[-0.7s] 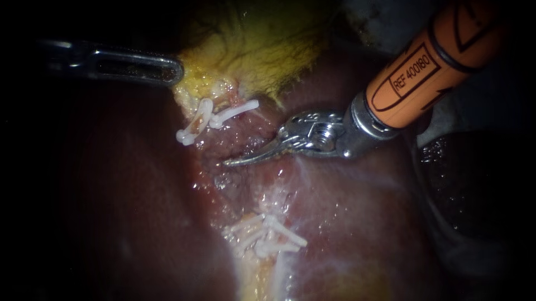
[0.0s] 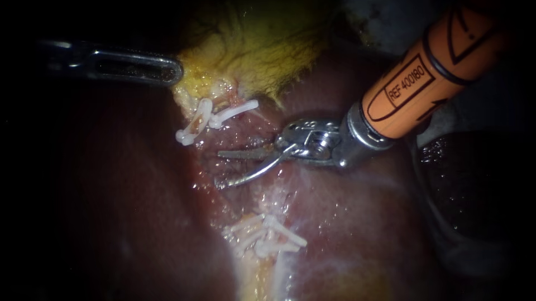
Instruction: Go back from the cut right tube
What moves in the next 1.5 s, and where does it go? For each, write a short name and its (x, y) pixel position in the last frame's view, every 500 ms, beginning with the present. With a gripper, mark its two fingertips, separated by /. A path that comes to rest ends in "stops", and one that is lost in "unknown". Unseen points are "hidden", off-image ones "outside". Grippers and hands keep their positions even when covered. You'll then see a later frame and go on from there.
right gripper: (218, 154)/(220, 187) (260, 158)/(261, 201) (326, 140)/(326, 191) (330, 142)/(330, 193)

